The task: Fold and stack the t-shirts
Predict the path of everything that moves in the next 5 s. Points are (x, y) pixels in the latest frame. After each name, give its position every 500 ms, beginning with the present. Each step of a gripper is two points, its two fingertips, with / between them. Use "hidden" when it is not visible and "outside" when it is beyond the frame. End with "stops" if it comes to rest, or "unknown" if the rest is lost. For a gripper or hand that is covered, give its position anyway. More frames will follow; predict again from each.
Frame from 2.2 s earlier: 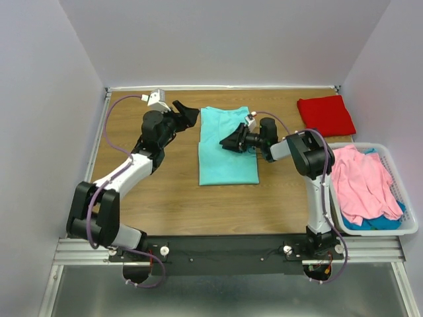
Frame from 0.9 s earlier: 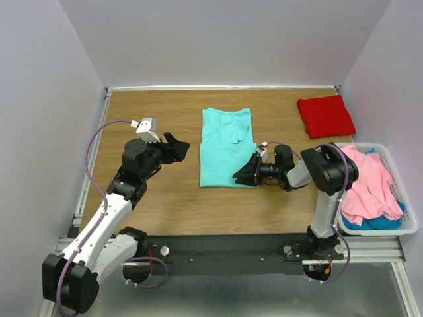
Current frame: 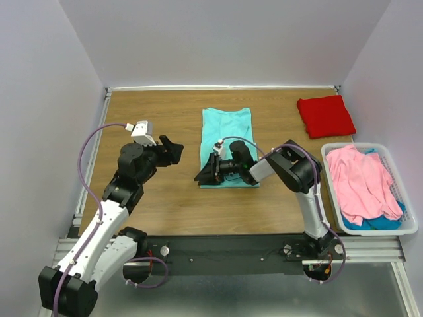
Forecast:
turquoise t-shirt: (229, 148) (229, 148) (229, 148) (229, 148) (229, 148) (229, 148) (229, 148) (229, 148) (229, 157) (229, 173) (225, 188)
robot's left gripper: (167, 146)/(183, 145) (182, 156)/(198, 155) (192, 169)/(209, 170) (193, 173)/(210, 174) (193, 173)/(210, 175) (194, 176)/(211, 178) (198, 183)/(212, 186) (200, 183)/(209, 185) (205, 185)/(207, 185) (204, 204)/(204, 204) (206, 216)/(206, 216)
robot's right gripper: (195, 180)/(198, 183) (219, 154)/(227, 156) (254, 183)/(264, 183) (256, 187)/(264, 187) (253, 181)/(261, 181) (254, 184)/(257, 184) (255, 184)/(255, 184) (255, 184)/(255, 184) (255, 184)/(255, 184) (256, 204)/(256, 204) (260, 196)/(260, 196)

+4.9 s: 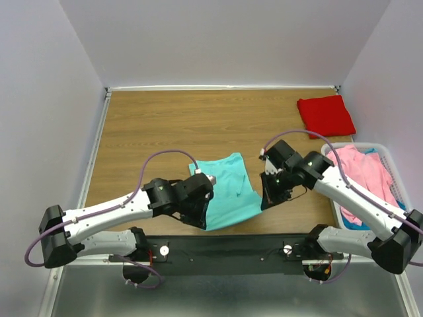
turquoise t-shirt: (225, 192) (225, 177) (222, 167) (221, 169) (220, 180) (219, 191) (217, 186) (217, 181) (217, 180) stops
robot's left gripper: (205, 228)/(205, 228) (200, 183)/(200, 183) (195, 165)/(195, 165) (194, 158)/(194, 158) (192, 198)/(192, 198) (197, 218)/(197, 218) (192, 169)/(192, 169) (193, 164)/(193, 164) (187, 152)/(194, 152) (203, 172)/(203, 172) (197, 154)/(197, 154)
robot's right gripper: (263, 208)/(263, 208) (248, 158)/(248, 158) (236, 149)/(236, 149) (244, 153)/(244, 153) (255, 199)/(255, 199) (261, 216)/(261, 216) (244, 168)/(244, 168) (244, 167)/(244, 167) (247, 151)/(252, 152) (229, 169)/(232, 169) (233, 153)/(236, 154)

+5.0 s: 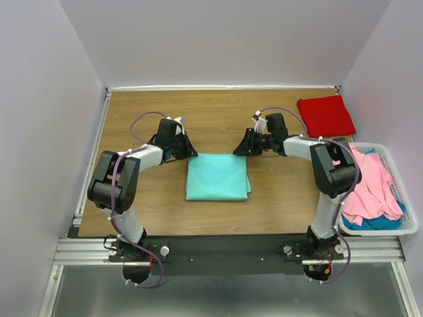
turquoise t-shirt: (217, 177) (217, 177) (219, 175) (223, 165) stops
robot's left gripper: (197, 154)/(197, 154) (194, 144)/(196, 143) (199, 157)/(199, 157) (193, 142)/(194, 141) (201, 160)/(203, 159) (195, 155)/(197, 154) (169, 133)/(173, 132) (154, 133)/(159, 132) (153, 133)/(159, 132) (155, 133)/(161, 132) (185, 137)/(187, 137)
robot's right gripper: (233, 153)/(236, 154) (231, 149)/(234, 151) (232, 158)/(234, 161) (237, 146)/(239, 149) (229, 171)/(231, 174) (230, 180)/(232, 183) (205, 146)/(207, 148) (187, 154)/(191, 158) (185, 162)/(189, 166) (187, 179)/(191, 182) (227, 140)/(232, 143)

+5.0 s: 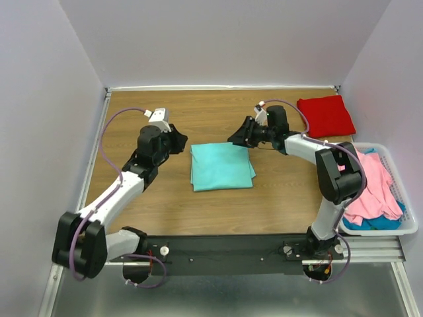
turquoise t-shirt: (222, 166) (222, 166) (223, 165) (223, 165) (223, 165) (223, 165) (223, 165) (220, 164) (219, 165) (221, 163) (234, 150)
robot's left gripper: (185, 137)/(187, 137) (201, 145)/(201, 145) (196, 144)/(196, 144) (218, 130)/(225, 131) (248, 173)/(253, 180) (249, 181)/(253, 188) (249, 185)/(249, 185) (249, 178)/(249, 178) (249, 179)/(249, 179) (249, 175)/(252, 181) (199, 120)/(213, 126)
robot's right gripper: (227, 140)/(232, 143) (232, 143)/(236, 146) (237, 142)/(239, 146) (260, 136)/(272, 140) (279, 159)/(297, 164) (280, 163)/(298, 169) (270, 161)/(287, 168) (251, 157)/(261, 166) (237, 162)/(243, 167) (239, 167)/(239, 167) (252, 149)/(252, 149)

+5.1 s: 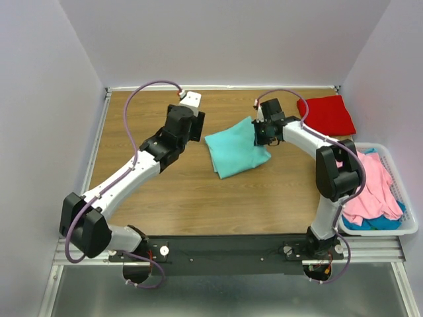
turquoise t-shirt: (237, 148) (268, 133) (291, 121) (304, 116) (315, 113) (322, 115) (323, 116) stops
robot's left gripper: (180, 121)/(198, 126) (146, 128)/(166, 126) stops
robot's right gripper: (257, 143)/(257, 143) (290, 121)/(290, 121) (311, 108)/(311, 108) (326, 101)/(326, 101) (337, 94)/(337, 94) (343, 113)/(343, 113) (343, 109)/(343, 109) (343, 110)/(356, 108) (335, 99)/(349, 100) (300, 107)/(313, 105) (299, 100)/(313, 99)

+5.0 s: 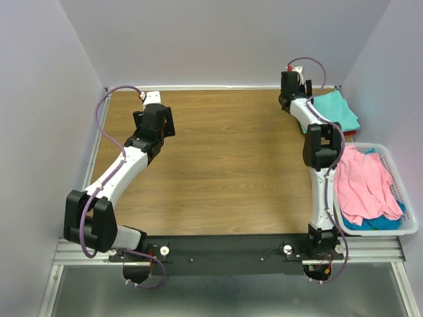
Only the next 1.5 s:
robot's left gripper: (147, 127)/(166, 125) (140, 119)/(160, 115) (117, 129)/(137, 122) (122, 147)/(142, 141)
robot's right gripper: (298, 101)/(312, 100) (328, 81)/(353, 91) (332, 134)/(355, 142) (322, 143)/(345, 150)

